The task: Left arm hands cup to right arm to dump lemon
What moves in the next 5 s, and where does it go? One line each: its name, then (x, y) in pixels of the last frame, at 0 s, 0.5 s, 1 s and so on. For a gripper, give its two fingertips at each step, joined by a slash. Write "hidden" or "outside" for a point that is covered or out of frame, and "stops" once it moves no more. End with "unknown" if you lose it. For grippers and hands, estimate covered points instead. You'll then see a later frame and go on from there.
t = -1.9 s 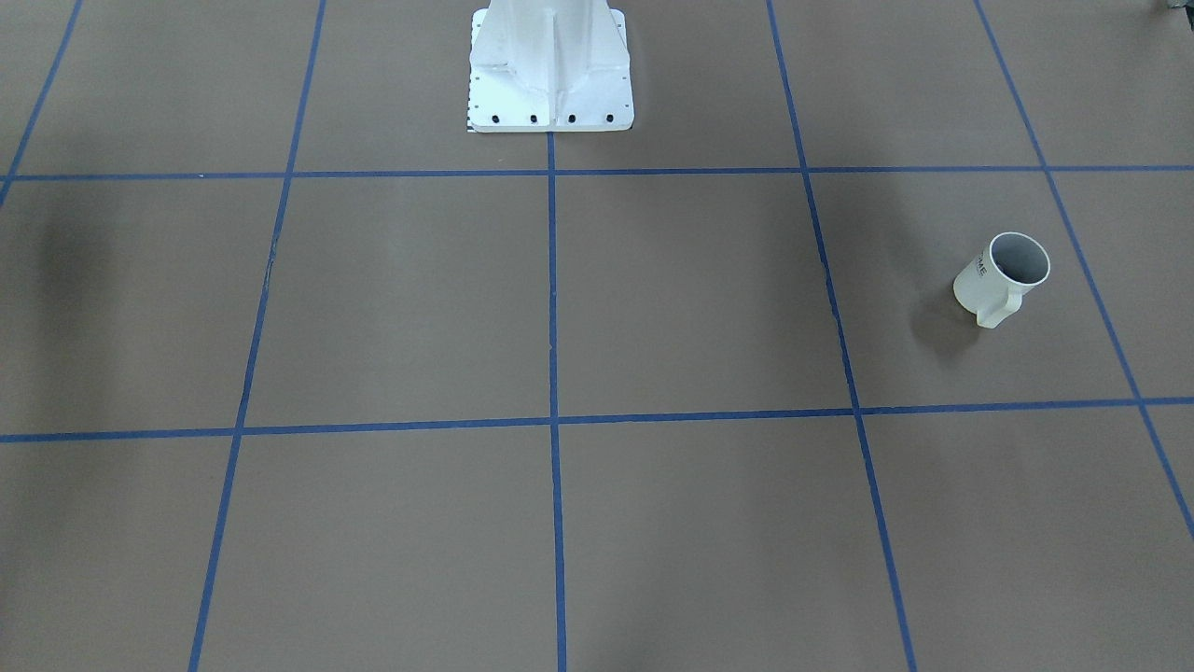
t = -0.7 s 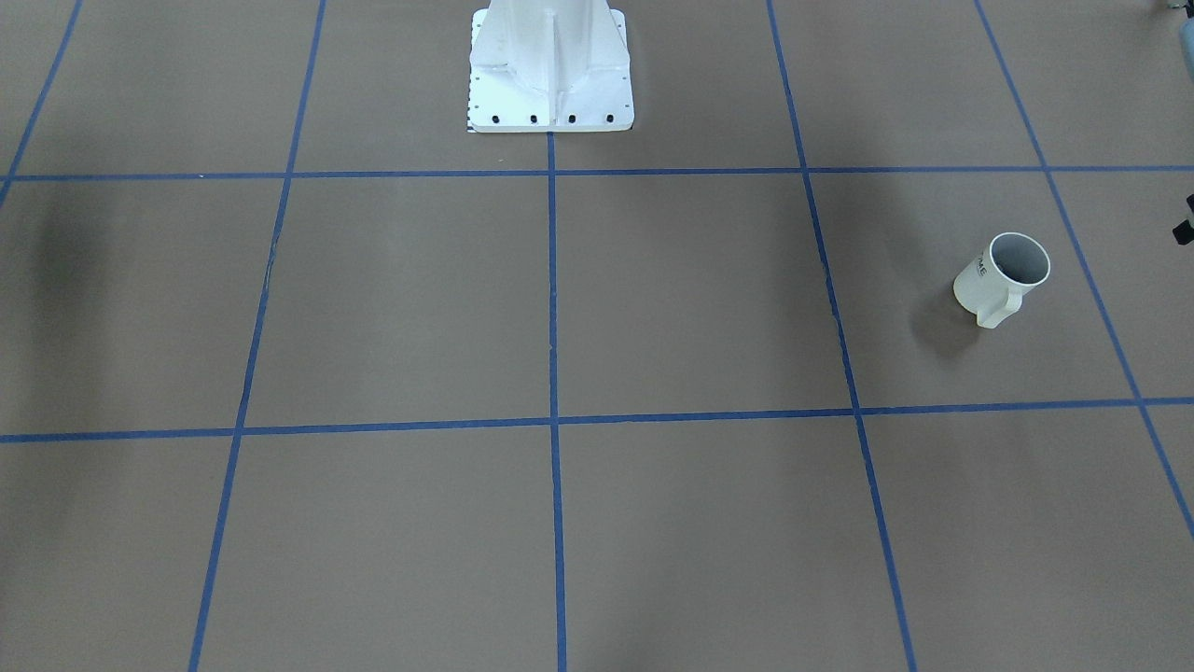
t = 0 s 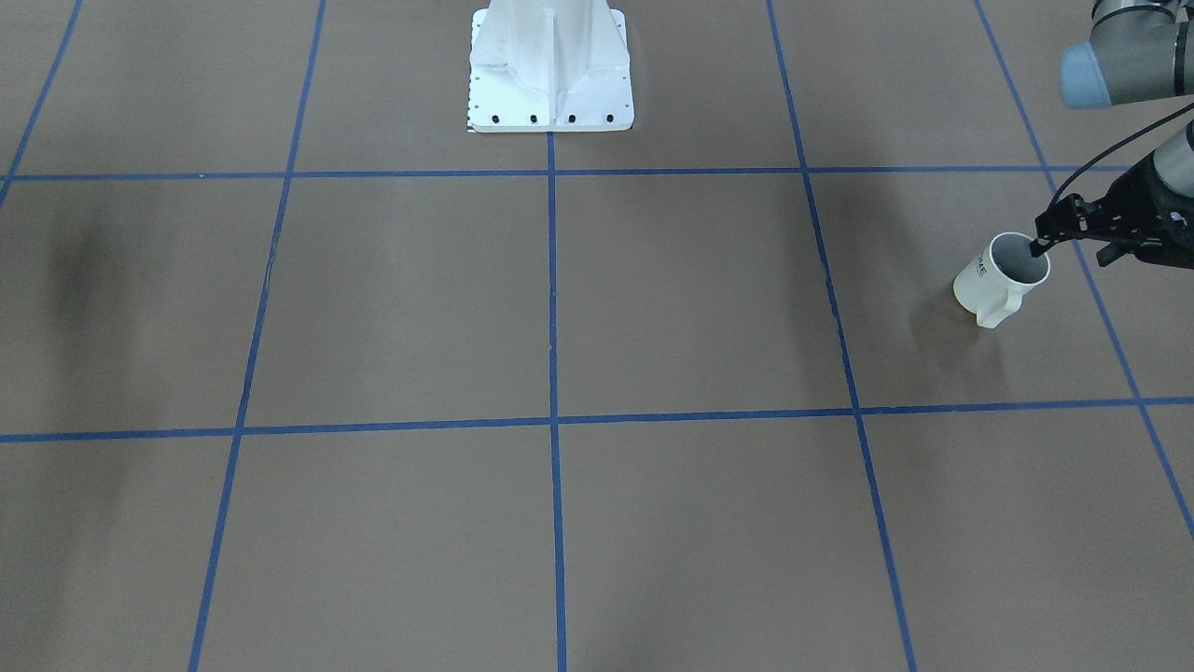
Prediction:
white mug: (1002, 278) (1002, 278) (993, 277) (984, 275) (946, 276) (842, 296) (753, 297) (667, 292) (599, 287) (568, 278) (536, 270)
yellow-green lemon slices: hidden hidden hidden hidden hidden hidden hidden hidden (598, 285) (567, 276) (536, 268)
robot's left gripper: (1096, 261)/(1033, 252) (1091, 261)/(1030, 253) (1081, 269)/(1025, 263) (1038, 269)/(1024, 267) (983, 264)/(981, 264) (890, 281)/(888, 281) (745, 267)/(743, 267) (662, 247)/(660, 248) (626, 267)/(623, 268) (591, 260)/(588, 262) (562, 232)/(559, 234)
robot's right gripper: outside (7, 334)/outside (8, 334)/outside (11, 336)/outside (62, 346)/outside (196, 353)/(137, 365) (329, 330)/(275, 346) (446, 292)/(384, 320) (510, 255)/(442, 286) (539, 225)/(469, 253) (543, 205)/(467, 229)

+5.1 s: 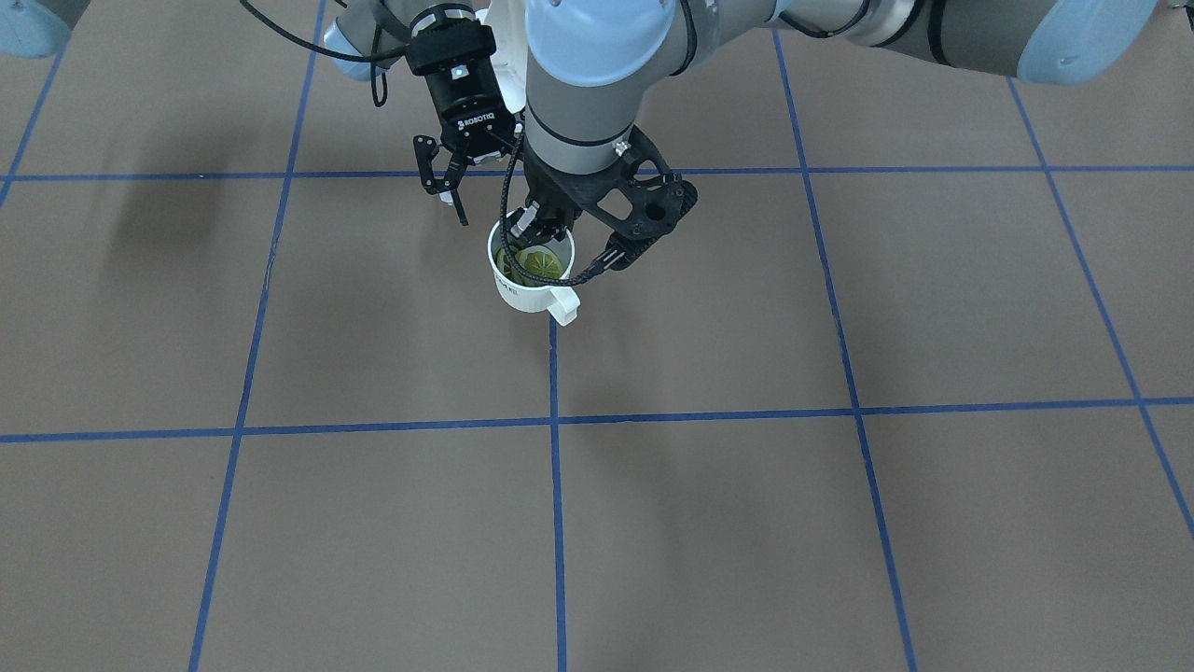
white mug: (532, 269) (521, 253) (511, 238) (500, 222) (498, 216) (495, 210) (496, 206) (499, 203) (494, 201) (435, 214) (308, 239)
yellow-green lemon slices: (532, 267) (521, 252) (509, 237) (498, 222) (496, 215) (495, 209) (496, 205) (499, 203) (493, 203) (432, 218) (302, 244)
robot's left gripper: (559, 230)/(557, 232) (546, 216)/(543, 218) (533, 199)/(530, 201) (524, 185)/(522, 187) (520, 175)/(518, 177) (519, 171)/(517, 173) (518, 170)/(516, 172) (529, 153)/(501, 178) (566, 127)/(501, 180) (604, 145)/(541, 201) (623, 163)/(560, 219)
robot's right gripper: (543, 204)/(467, 227) (538, 203)/(460, 223) (535, 205)/(456, 223) (535, 208)/(456, 225) (536, 209)/(457, 226) (535, 210)/(456, 227) (533, 212)/(459, 228) (534, 211)/(464, 227) (538, 208)/(468, 225) (487, 222)/(414, 241) (351, 250)/(280, 272)

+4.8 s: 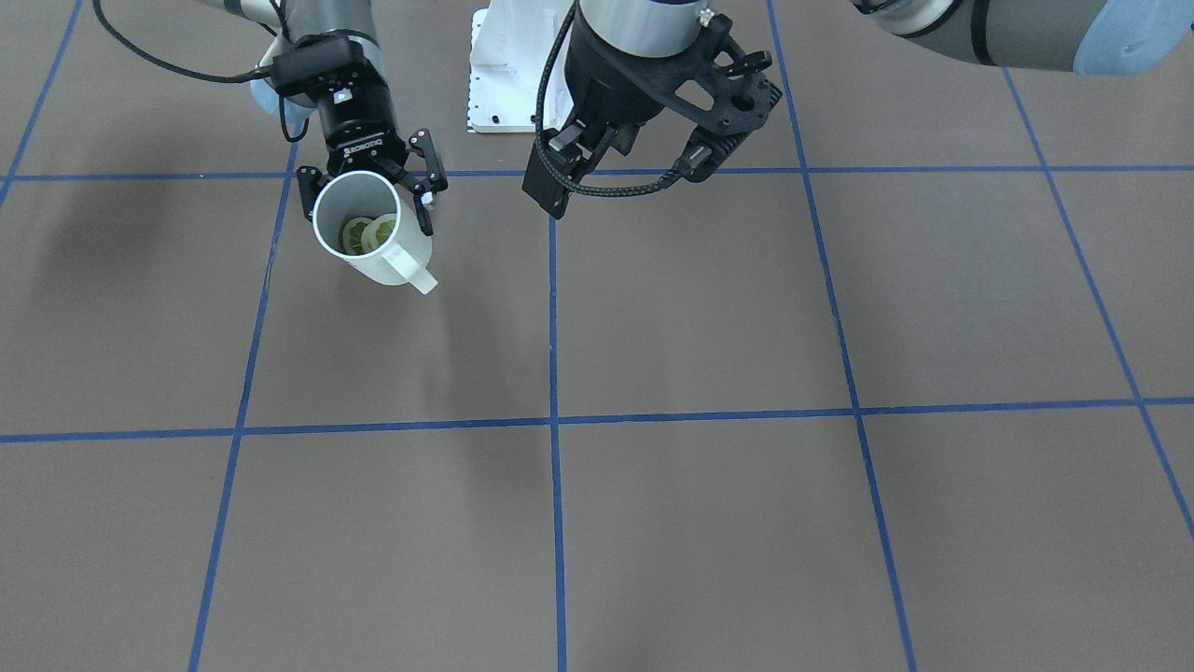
white mug: (373, 230) (216, 252) hidden hidden hidden hidden hidden hidden hidden hidden hidden
yellow-green lemon slices: (369, 235) (209, 257) hidden hidden hidden hidden hidden hidden hidden hidden hidden
robot's left gripper: (616, 153)/(553, 210) (640, 178)/(577, 234) (651, 198)/(590, 252) (661, 221)/(598, 273) (682, 251)/(617, 303) (688, 257)/(623, 309) (692, 260)/(627, 312) (692, 261)/(627, 313) (697, 266)/(631, 318) (704, 270)/(634, 319) (708, 264)/(635, 313)
robot's right gripper: (416, 241)/(343, 262) (262, 262)/(193, 281) (132, 278)/(67, 293) (5, 312)/outside outside outside outside outside outside outside outside

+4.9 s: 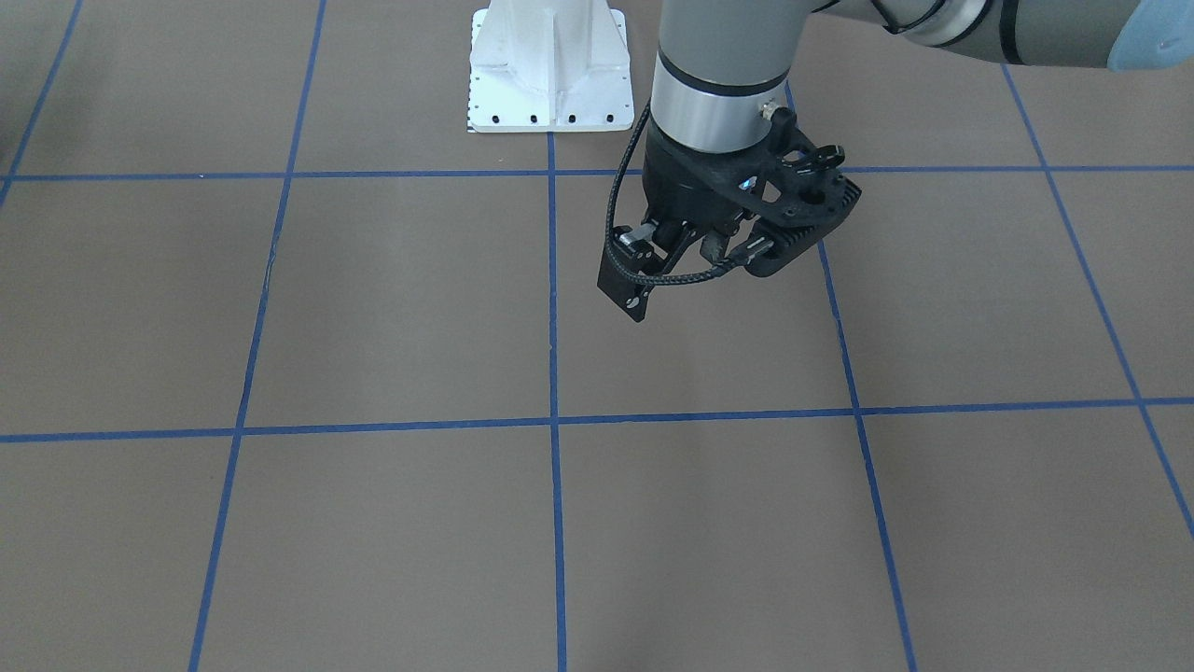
white mug: hidden hidden hidden hidden hidden hidden hidden hidden (431, 345) (464, 311) (482, 287)
robot's left gripper: (706, 264)/(634, 313) (713, 267)/(639, 316) (710, 267)/(635, 315) (707, 267)/(631, 314) (700, 266)/(623, 313) (693, 274)/(614, 319) (681, 281)/(602, 324) (625, 268)/(542, 308) (566, 240)/(484, 277) (551, 228)/(470, 264) (548, 234)/(475, 267)
robot's right gripper: outside outside outside outside outside outside (109, 453)/(86, 458) (378, 412)/(312, 420) (483, 353)/(410, 359) (512, 310)/(439, 316) (522, 292)/(447, 297)

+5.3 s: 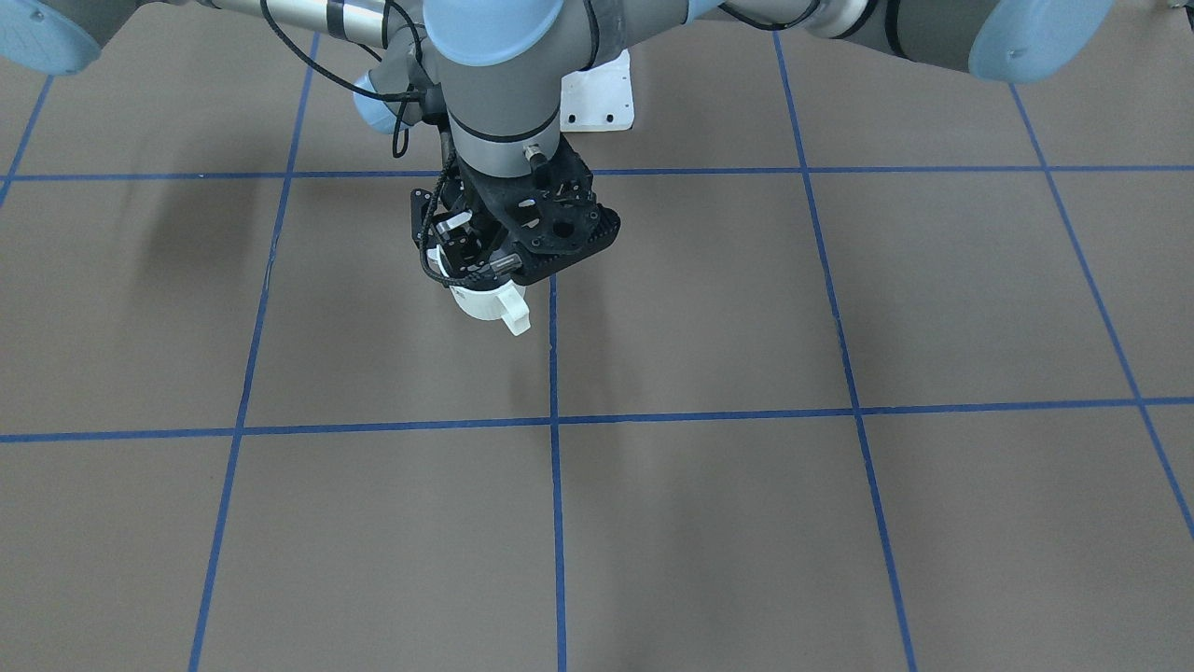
white mug: (481, 280) (481, 278) (481, 277) (480, 273) (478, 267) (477, 265) (476, 265) (544, 261) (618, 258) (745, 267) (872, 275)
robot's left gripper: (549, 241)/(486, 270) (547, 230)/(490, 257) (537, 229)/(493, 249) (522, 231)/(500, 241) (513, 229)/(509, 231) (512, 227)/(509, 229) (514, 231)/(510, 233) (572, 233)/(568, 235) (741, 226)/(737, 228) (918, 261)/(914, 261) (1020, 261)/(1017, 261)
robot's right gripper: (521, 286)/(445, 292) (520, 287)/(444, 292) (521, 285)/(445, 290) (520, 285)/(444, 291) (523, 282)/(440, 289) (525, 278)/(442, 285) (529, 268)/(448, 275) (512, 264)/(433, 275) (475, 293)/(396, 304) (389, 373)/(308, 383) (254, 422)/(171, 438)

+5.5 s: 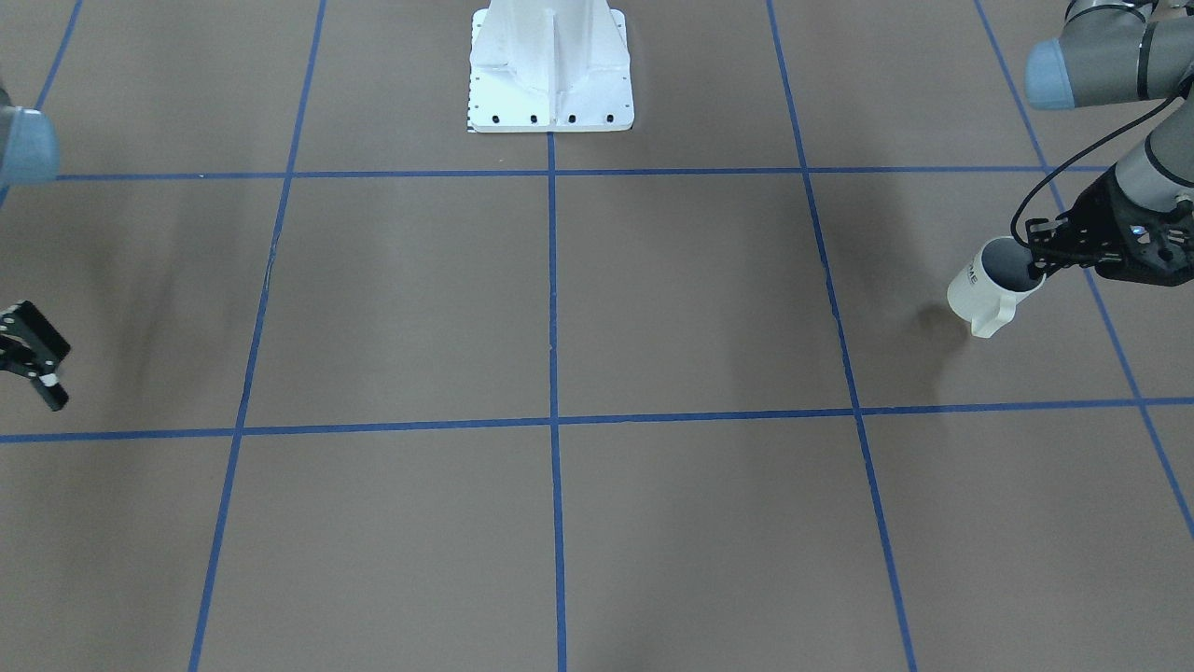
white mug: (993, 284) (980, 277) (967, 270) stops
robot's left gripper: (1034, 274)/(1030, 274) (1012, 262)/(1009, 261) (1022, 259)/(997, 255) (1111, 261)/(1047, 252) outside/(1150, 266) outside/(1190, 273) outside/(1191, 260) outside outside outside/(1192, 234) outside/(1192, 230)
robot's right gripper: (57, 409)/outside outside outside outside outside outside outside outside outside outside outside

